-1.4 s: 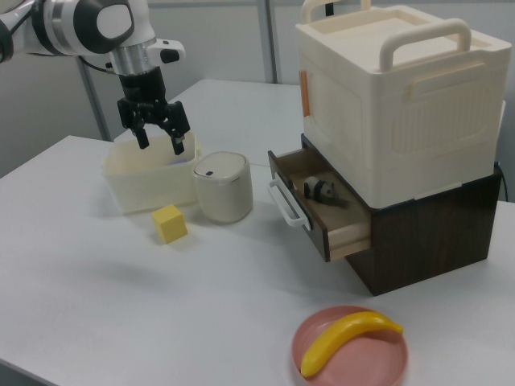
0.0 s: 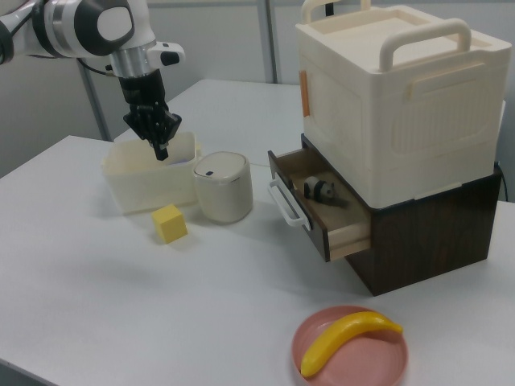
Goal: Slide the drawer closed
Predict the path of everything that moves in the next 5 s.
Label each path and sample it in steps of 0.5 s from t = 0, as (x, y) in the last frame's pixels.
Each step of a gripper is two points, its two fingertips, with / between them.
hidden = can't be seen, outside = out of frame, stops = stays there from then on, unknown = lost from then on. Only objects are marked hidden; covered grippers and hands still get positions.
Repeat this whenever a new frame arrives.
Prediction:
dark wooden drawer with white handle: (317, 203) (317, 203) (318, 202) (321, 202) (324, 201) (329, 199) (338, 196) stops
gripper: (167, 160)/(167, 160) (181, 181)/(181, 181) (210, 208)/(210, 208) (240, 213)/(240, 213) (274, 212)/(273, 212) (298, 209)/(298, 209) (317, 208)/(317, 208) (320, 209)/(320, 209) (297, 200)/(297, 200) (232, 182)/(231, 182) (178, 161)/(176, 160)

